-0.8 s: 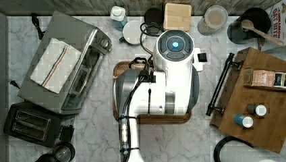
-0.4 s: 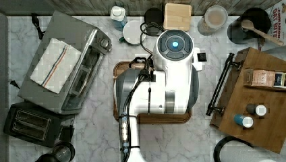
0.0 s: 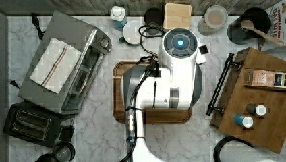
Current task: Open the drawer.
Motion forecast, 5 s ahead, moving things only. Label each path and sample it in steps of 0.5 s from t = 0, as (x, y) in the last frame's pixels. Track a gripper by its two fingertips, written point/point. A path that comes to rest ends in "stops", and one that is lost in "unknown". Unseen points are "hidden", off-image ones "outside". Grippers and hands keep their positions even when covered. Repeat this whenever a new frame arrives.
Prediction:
gripper: (179, 76)/(160, 66) (198, 70)/(176, 63) (231, 69)/(211, 59) (236, 78)/(217, 67) (221, 85)/(203, 77) (219, 87)/(200, 81) (227, 80)/(208, 75) (230, 79)/(211, 72) (226, 83)/(209, 75) (223, 84)/(206, 75) (222, 86)/(205, 77)

